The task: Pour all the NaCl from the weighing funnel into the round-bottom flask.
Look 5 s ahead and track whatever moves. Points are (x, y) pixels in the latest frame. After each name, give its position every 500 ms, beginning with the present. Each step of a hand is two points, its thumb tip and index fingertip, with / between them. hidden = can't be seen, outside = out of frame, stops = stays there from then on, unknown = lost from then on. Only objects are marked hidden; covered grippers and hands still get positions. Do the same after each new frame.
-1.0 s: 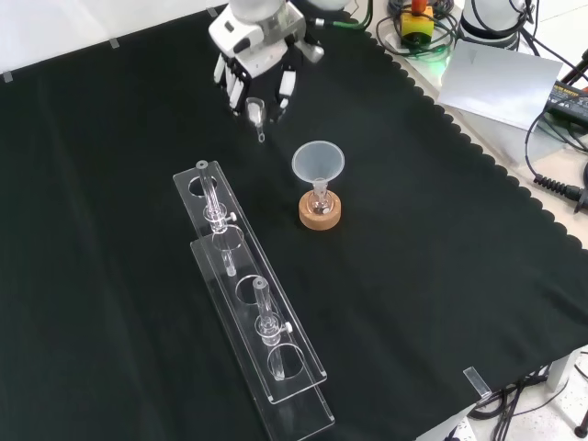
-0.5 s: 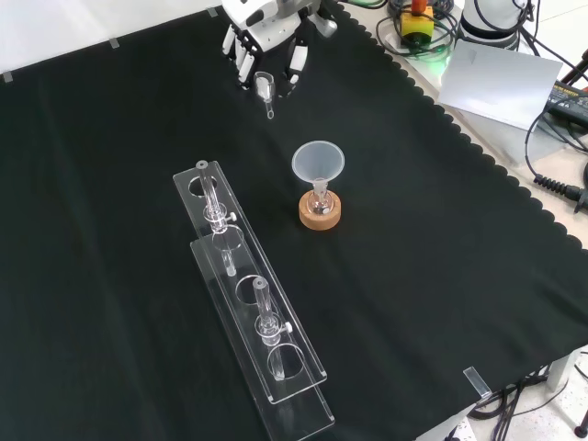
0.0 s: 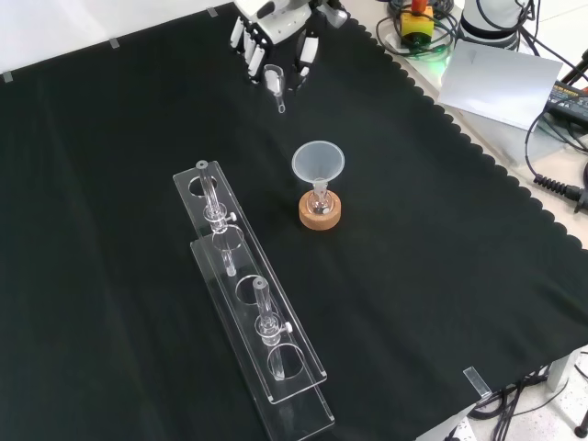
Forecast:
glass weighing funnel: (276, 85) (296, 85) (301, 93) (306, 100) (309, 106) (308, 109) (307, 111) (306, 113) (306, 115) stops
white NaCl powder: (272, 80) (292, 80) (297, 88) (302, 96) (306, 103) (305, 105) (304, 108) (303, 112) (304, 116) (308, 125) (316, 159)
white five-fingered robot hand: (294, 87)/(256, 82) (313, 87)/(277, 84) (319, 93)/(281, 92) (324, 98)/(286, 101) (329, 102)/(289, 109) (327, 104)/(288, 113) (326, 106)/(287, 117) (325, 108)/(287, 120) (324, 109)/(287, 123) (324, 110)/(287, 126) (325, 113)/(288, 129)

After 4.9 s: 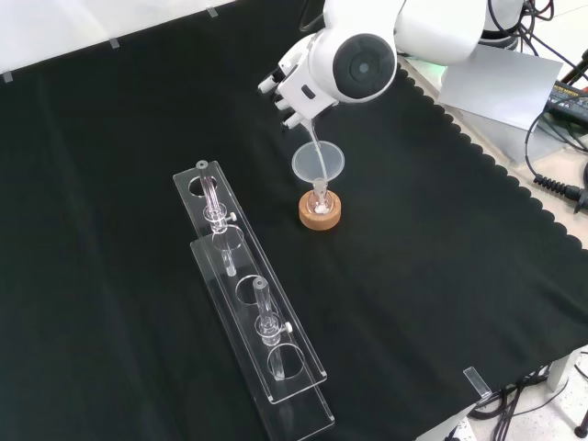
white NaCl powder: (314, 143) (321, 207) stops
white five-fingered robot hand: (324, 112)/(288, 129) (325, 114)/(288, 131) (325, 116)/(289, 133) (326, 118)/(289, 135) (326, 119)/(289, 137) (326, 121)/(290, 139) (327, 124)/(291, 143) (327, 127)/(292, 145) (328, 129)/(293, 147) (328, 129)/(294, 147) (325, 121)/(290, 139)

